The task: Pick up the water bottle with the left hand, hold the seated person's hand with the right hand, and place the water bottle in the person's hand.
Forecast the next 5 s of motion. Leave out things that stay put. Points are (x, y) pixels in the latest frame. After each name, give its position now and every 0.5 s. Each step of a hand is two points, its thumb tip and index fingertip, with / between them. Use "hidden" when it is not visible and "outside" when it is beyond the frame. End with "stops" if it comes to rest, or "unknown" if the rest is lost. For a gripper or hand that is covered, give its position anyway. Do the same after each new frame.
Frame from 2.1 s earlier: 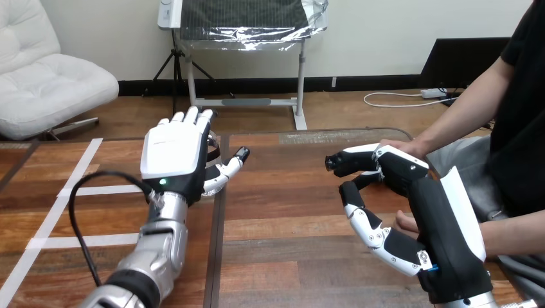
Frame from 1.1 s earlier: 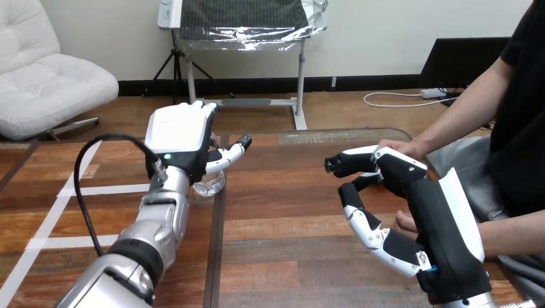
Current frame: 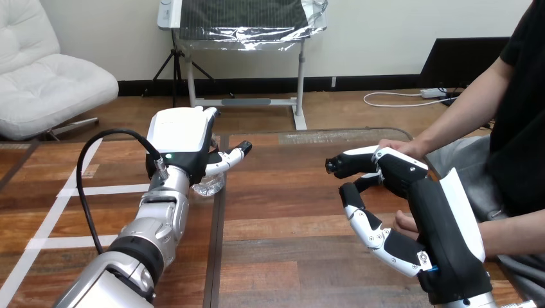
clear water bottle with white cap: (207, 161) (207, 161) (207, 161) (207, 161) (208, 163) (209, 165) (210, 168) (214, 170) (223, 173) stops
left robot hand: (249, 144)/(218, 112) (249, 145)/(218, 113) (249, 139)/(218, 110) (251, 133)/(221, 108) (251, 136)/(222, 112) (253, 141)/(224, 115) (254, 147)/(226, 119) (261, 153)/(234, 121) (270, 157)/(244, 124) stops

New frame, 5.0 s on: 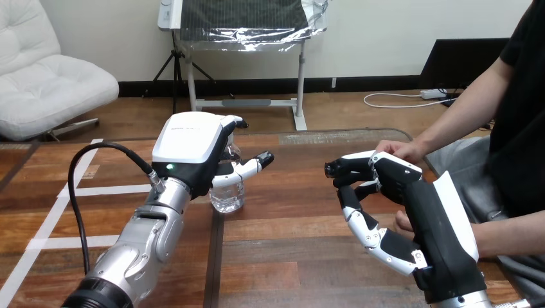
clear water bottle with white cap: (226, 174) (229, 178) (232, 182) (235, 185) (237, 193) (238, 197) (238, 202) (239, 205) stops
left robot hand: (272, 155)/(247, 125) (275, 157)/(250, 128) (278, 160)/(253, 130) (281, 163)/(255, 133) (282, 172)/(258, 140) (282, 179)/(257, 144) (283, 185)/(259, 148) (283, 188)/(259, 151) (283, 191)/(259, 151) (282, 199)/(257, 146) (283, 205)/(250, 128)

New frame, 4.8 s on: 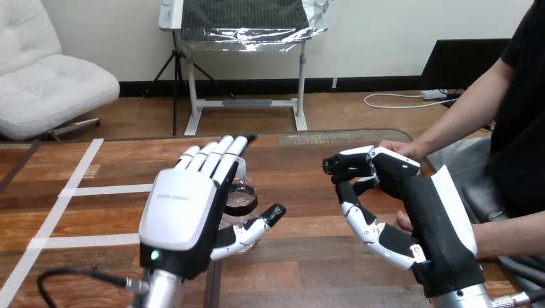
left robot hand: (283, 208)/(255, 137) (283, 200)/(242, 116) (283, 193)/(233, 98) (284, 192)/(232, 98) (277, 188)/(218, 116) (271, 183)/(207, 131) (266, 180)/(202, 132) (262, 177)/(197, 133) (262, 180)/(200, 140) (267, 190)/(210, 151) (274, 199)/(221, 162)

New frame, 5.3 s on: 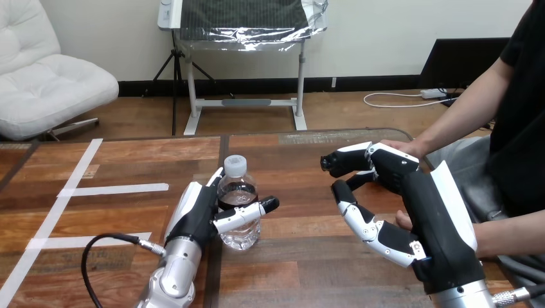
clear water bottle with white cap: (238, 205) (238, 204) (237, 203) (234, 201) (230, 201) (229, 202) (228, 202) (228, 200) (229, 198) (229, 202) (229, 209)
left robot hand: (277, 202)/(226, 168) (276, 202)/(228, 170) (274, 203)/(230, 173) (268, 208)/(232, 176) (265, 208)/(233, 179) (264, 208)/(234, 180) (263, 209)/(234, 180) (263, 207)/(235, 178) (266, 205)/(236, 175) (268, 209)/(236, 179) (270, 215)/(238, 186)
right robot hand: (337, 183)/(322, 163) (336, 184)/(321, 163) (336, 185)/(321, 164) (336, 185)/(322, 165) (337, 185)/(323, 165) (337, 185)/(323, 166) (336, 185)/(323, 166) (336, 185)/(323, 164) (336, 188)/(325, 160) (338, 191)/(333, 154) (346, 196)/(347, 148)

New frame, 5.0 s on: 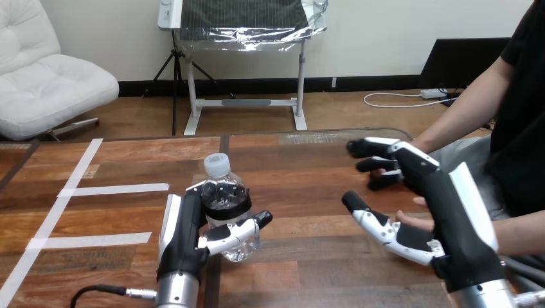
clear water bottle with white cap: (229, 209) (232, 196) (235, 183) (238, 177) (238, 178) (238, 178) (238, 178) (238, 178) (236, 177) (233, 176) (229, 177)
left robot hand: (270, 215)/(238, 186) (275, 202)/(245, 174) (281, 189)/(253, 162) (284, 183)/(258, 156) (285, 184)/(259, 157) (285, 184)/(259, 157) (285, 184)/(259, 157) (285, 184)/(258, 157) (283, 183)/(256, 156) (280, 183)/(253, 154) (276, 184)/(249, 156)
right robot hand: (346, 196)/(347, 148) (381, 218)/(379, 154) (415, 240)/(411, 160) (439, 254)/(434, 168) (455, 259)/(445, 174) (474, 266)/(462, 182) (480, 278)/(462, 195) (483, 286)/(461, 207) (487, 290)/(465, 215) (492, 295)/(468, 222) (494, 292)/(472, 223)
human hand on the right: (415, 200)/(399, 212) (415, 200)/(400, 211) (415, 201)/(400, 210) (413, 201)/(399, 210) (412, 203)/(399, 211) (410, 203)/(399, 211) (409, 203)/(397, 211) (411, 203)/(397, 211) (410, 203)/(397, 211) (407, 203)/(397, 211) (405, 205)/(396, 212)

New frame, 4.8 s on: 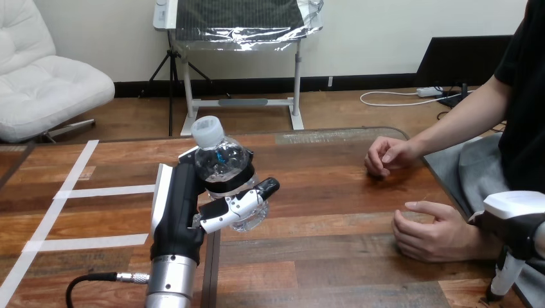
clear water bottle with white cap: (230, 176) (227, 178) (228, 179) (227, 180) (226, 181) (225, 182) (222, 180) (221, 183) stops
left robot hand: (277, 183)/(250, 155) (274, 185)/(248, 157) (275, 185)/(249, 158) (274, 187)/(248, 159) (273, 188)/(247, 161) (272, 189)/(246, 162) (270, 187)/(244, 159) (269, 190)/(242, 162) stops
right robot hand: (492, 296)/(470, 225) (496, 287)/(475, 220) (502, 278)/(484, 218) (500, 275)/(484, 219) (498, 271)/(485, 220) (496, 267)/(485, 220) (492, 262)/(483, 217) (491, 258)/(484, 214) (491, 257)/(484, 214) (491, 257)/(485, 214) (487, 254)/(483, 211)

